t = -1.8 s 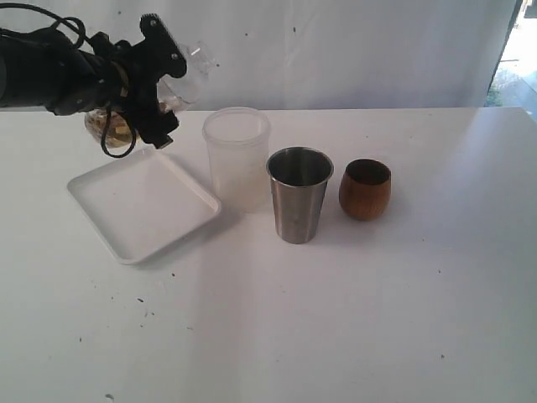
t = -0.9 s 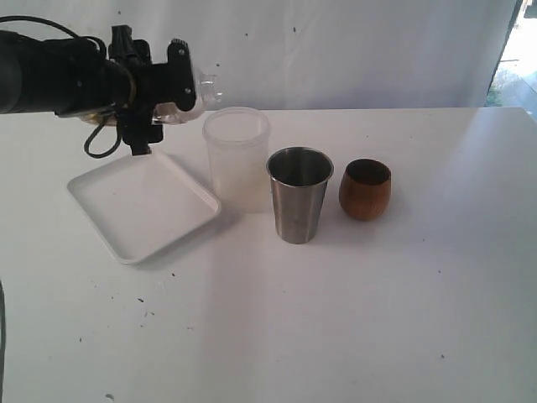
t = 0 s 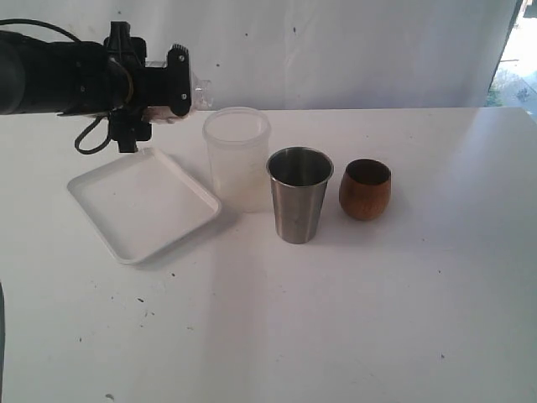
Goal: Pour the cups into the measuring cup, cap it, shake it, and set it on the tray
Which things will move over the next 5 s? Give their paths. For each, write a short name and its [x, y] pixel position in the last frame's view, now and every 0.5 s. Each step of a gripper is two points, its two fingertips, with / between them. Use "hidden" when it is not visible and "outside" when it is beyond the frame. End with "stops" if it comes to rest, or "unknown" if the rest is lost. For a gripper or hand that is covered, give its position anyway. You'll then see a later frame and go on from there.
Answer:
clear plastic shaker with brown pieces: [140, 89] [145, 67] [152, 68] [151, 70] [148, 72] [145, 64] [151, 56] [148, 54] [146, 53] [145, 52] [149, 49]
robot's left gripper: [143, 62]/[147, 118] [145, 37]/[154, 95] [152, 35]/[155, 94] [153, 41]/[151, 98] [155, 45]/[149, 101] [168, 35]/[153, 89] [169, 29]/[151, 82] [167, 28]/[149, 82] [164, 27]/[145, 80] [168, 27]/[145, 79] [172, 26]/[148, 77]

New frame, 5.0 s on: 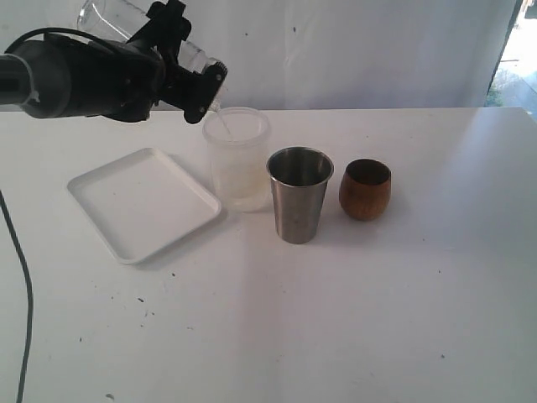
clear plastic shaker with brown pieces: [149, 49] [159, 51] [161, 51] [159, 50] stops
robot's left gripper: [172, 26]/[148, 77] [187, 28]/[161, 80] [188, 29]/[160, 78] [186, 29]/[154, 76] [189, 29]/[156, 75] [189, 29]/[155, 75] [188, 29]/[154, 75] [186, 28]/[152, 74] stops

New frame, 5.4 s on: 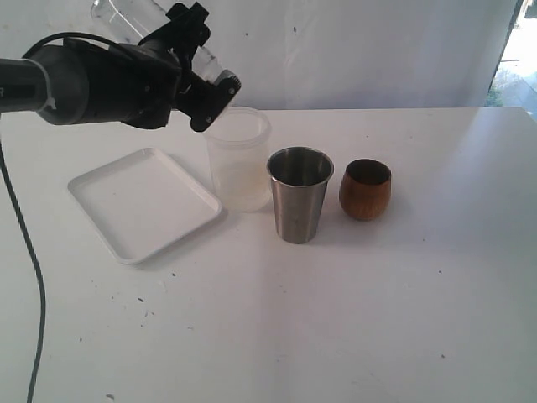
clear plastic shaker with brown pieces: [159, 48] [155, 54] [147, 70] [143, 79] [103, 92] [103, 144] [113, 164] stops
robot's left gripper: [188, 27]/[154, 73] [179, 21]/[145, 69] [178, 21]/[157, 77] [138, 81]/[190, 85] [113, 81]/[167, 85] [101, 147]/[154, 153] [82, 141]/[148, 147] [68, 104]/[138, 110] outside outside outside

